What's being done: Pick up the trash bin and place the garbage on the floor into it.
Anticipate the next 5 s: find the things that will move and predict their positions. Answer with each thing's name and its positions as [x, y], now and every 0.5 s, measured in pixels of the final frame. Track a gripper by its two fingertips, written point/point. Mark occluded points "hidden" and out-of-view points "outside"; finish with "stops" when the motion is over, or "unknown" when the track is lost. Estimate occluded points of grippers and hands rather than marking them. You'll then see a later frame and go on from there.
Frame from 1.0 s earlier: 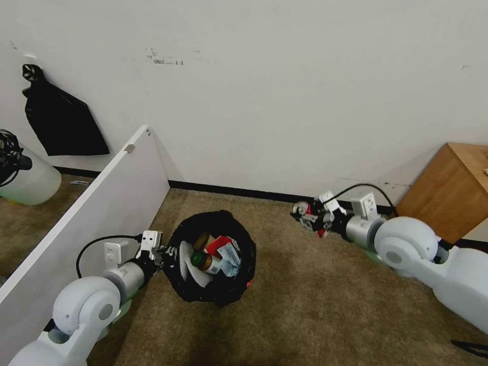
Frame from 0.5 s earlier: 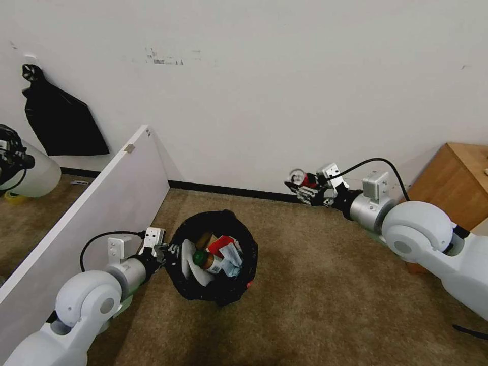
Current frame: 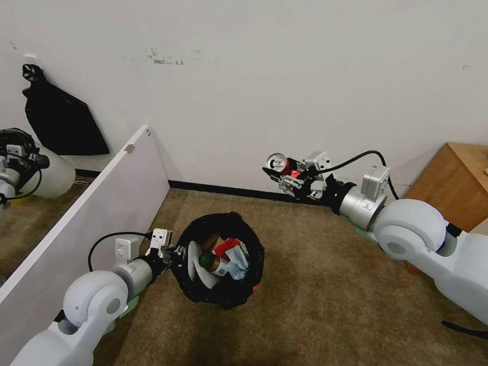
black-lined trash bin: [218, 260] [224, 258] [230, 257] [234, 256] [234, 259] [235, 260] [235, 259] [233, 258] [230, 256] [229, 254] [231, 251]
red soda can: [287, 169] [270, 184] [253, 200] [238, 215] [236, 225] [236, 246] [235, 271] [235, 273] [232, 272] [230, 270] [232, 268]
robot's left gripper: [191, 243]/[191, 243] [201, 239]/[201, 239] [205, 238]/[205, 238] [207, 239]/[207, 239] [208, 242]/[208, 242] [207, 244]/[207, 244] [208, 242]/[208, 242] [207, 242]/[207, 242] [205, 244]/[205, 244] [199, 237]/[199, 237] [199, 233]/[199, 233]
robot's right gripper: [277, 159]/[265, 168] [257, 162]/[245, 173] [235, 189]/[225, 203] [227, 202]/[218, 218] [225, 215]/[216, 231] [226, 220]/[217, 236] [231, 215]/[215, 248] [233, 215]/[215, 252] [245, 196]/[225, 237] [276, 170]/[251, 205] [312, 171]/[284, 203]

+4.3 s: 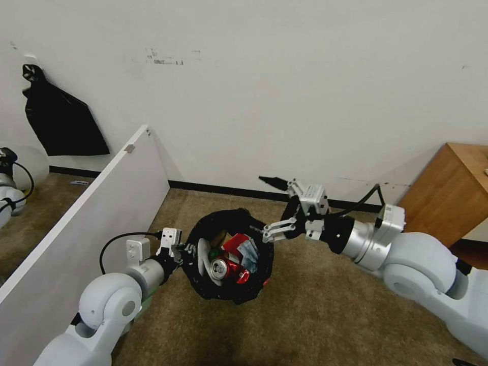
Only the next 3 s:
black-lined trash bin: [228, 255] [230, 252] [232, 249] stops
robot's left gripper: [200, 241]/[200, 242] [198, 233]/[198, 233] [201, 231]/[201, 231] stops
robot's right gripper: [259, 182]/[236, 219] [304, 164]/[276, 196] [332, 177]/[300, 208] [374, 197]/[334, 225] [409, 208]/[361, 227] [415, 208]/[366, 226] [425, 209]/[374, 226]

